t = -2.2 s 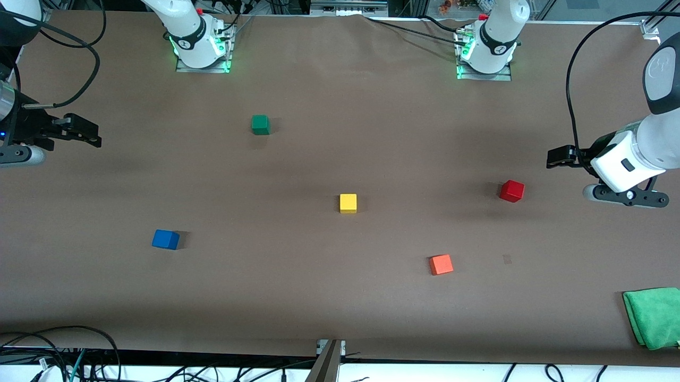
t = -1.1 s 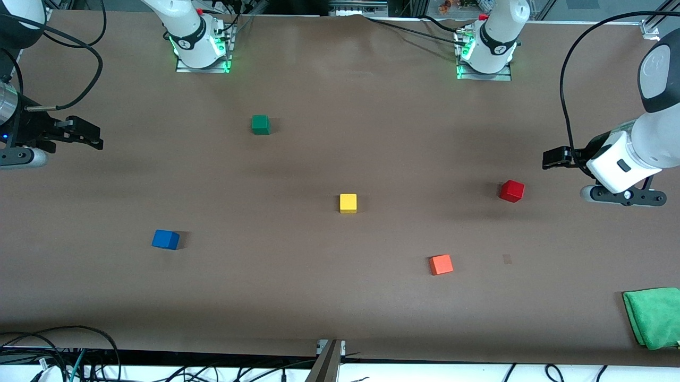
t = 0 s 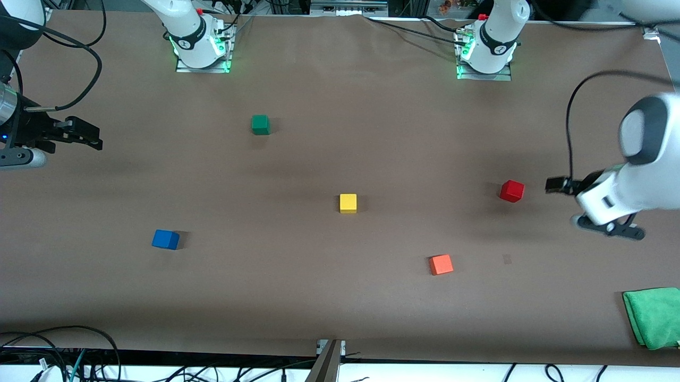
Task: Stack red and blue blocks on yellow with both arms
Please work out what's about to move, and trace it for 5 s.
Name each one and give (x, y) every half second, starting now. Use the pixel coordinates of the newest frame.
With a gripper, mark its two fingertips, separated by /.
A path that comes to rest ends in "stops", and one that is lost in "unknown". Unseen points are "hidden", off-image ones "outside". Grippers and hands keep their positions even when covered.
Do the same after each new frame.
robot's left gripper: (549, 189)/(585, 197) (534, 209)/(567, 217) (549, 168)/(586, 174) (542, 167)/(579, 171) (532, 191)/(567, 195) (522, 201)/(554, 205) (509, 208)/(539, 211) (502, 185)/(532, 188) (502, 192)/(530, 195) (510, 193)/(539, 196) (501, 194)/(529, 196)

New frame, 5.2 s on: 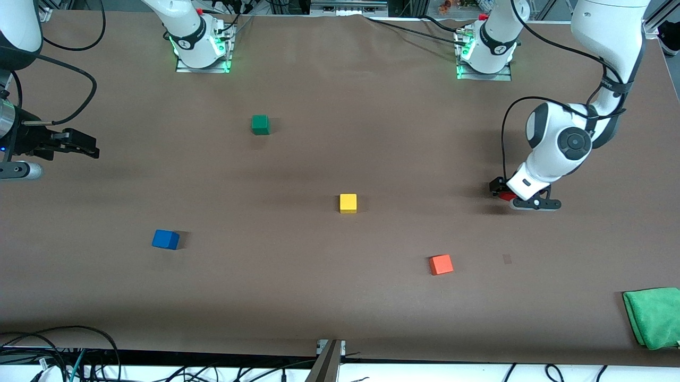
red block: (512, 191) (512, 191) (512, 191) (512, 191) (512, 191) (512, 191) (510, 191) (510, 191) (522, 191) (536, 209) (510, 220)
robot's left gripper: (495, 194)/(523, 195) (494, 195)/(521, 196) (501, 194)/(530, 195) (500, 196)/(529, 197) (499, 197)/(528, 197) (495, 192)/(522, 192) (498, 190)/(524, 190) (504, 192)/(520, 193) (511, 192)/(529, 191) (531, 208)/(552, 209) (512, 225)/(533, 225)

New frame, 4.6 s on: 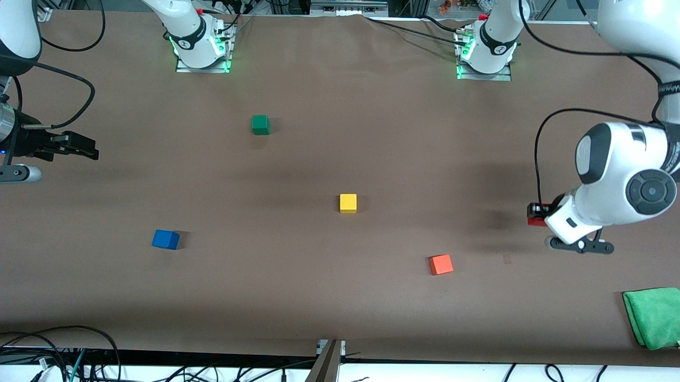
red block: (539, 214) (504, 222) hidden hidden (355, 206) (357, 212) hidden hidden hidden hidden hidden
robot's left gripper: (532, 215)/(552, 217) (493, 223)/(513, 222) (419, 201)/(437, 196) (374, 189)/(390, 181) (350, 200)/(366, 191) (352, 214)/(366, 205) (351, 205)/(366, 197) (344, 191)/(360, 183) (348, 194)/(363, 186) (349, 198)/(365, 191) (342, 197)/(357, 189)
robot's right gripper: (54, 157)/(95, 156) (54, 157)/(95, 156) (53, 157)/(94, 156) (51, 157)/(93, 156) (49, 161)/(90, 161) (59, 176)/(98, 175) (56, 180)/(95, 178) (55, 183)/(94, 181) (60, 194)/(98, 193) (90, 224)/(122, 225) (108, 238)/(138, 240)

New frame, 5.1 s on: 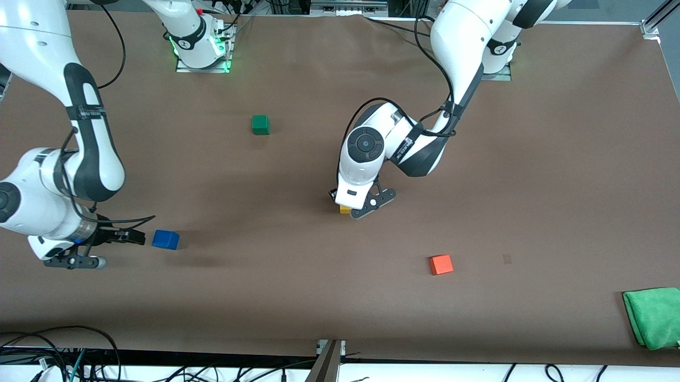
blue block: (166, 240) (166, 240) (166, 240) (166, 240) (167, 240) (165, 240) (161, 243) (164, 234) (189, 222) (245, 211) (311, 200)
robot's left gripper: (343, 198)/(358, 190) (342, 206)/(356, 197) (342, 206)/(356, 197) (343, 206)/(357, 197) (338, 209)/(362, 193) (338, 196)/(363, 180) (333, 168)/(361, 152) (395, 141)/(432, 130) (463, 119)/(504, 115) (561, 123)/(603, 126) (603, 134)/(646, 140)
robot's right gripper: (112, 239)/(142, 241) (133, 244)/(162, 247) (146, 242)/(173, 245) (147, 241)/(174, 245) (149, 242)/(172, 245) (153, 243)/(169, 245) (150, 246)/(166, 248) (149, 239)/(167, 240) (171, 228)/(191, 230) (242, 208)/(262, 212) (312, 196)/(331, 200)

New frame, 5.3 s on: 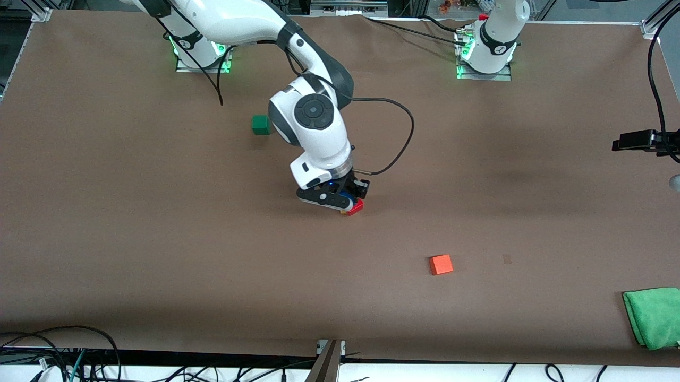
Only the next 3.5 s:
robot's left gripper: (614, 146)/(655, 151) (596, 160)/(638, 167) (572, 165)/(614, 171) (561, 152)/(603, 158) (549, 127)/(593, 132) (554, 130)/(597, 131) (566, 129)/(610, 130) (559, 124)/(602, 126)
robot's right gripper: (337, 195)/(355, 199) (344, 199)/(362, 202) (342, 200)/(360, 203) (341, 201)/(359, 204) (339, 201)/(360, 205) (333, 200)/(363, 206) (294, 200)/(327, 210) (189, 178)/(226, 187)

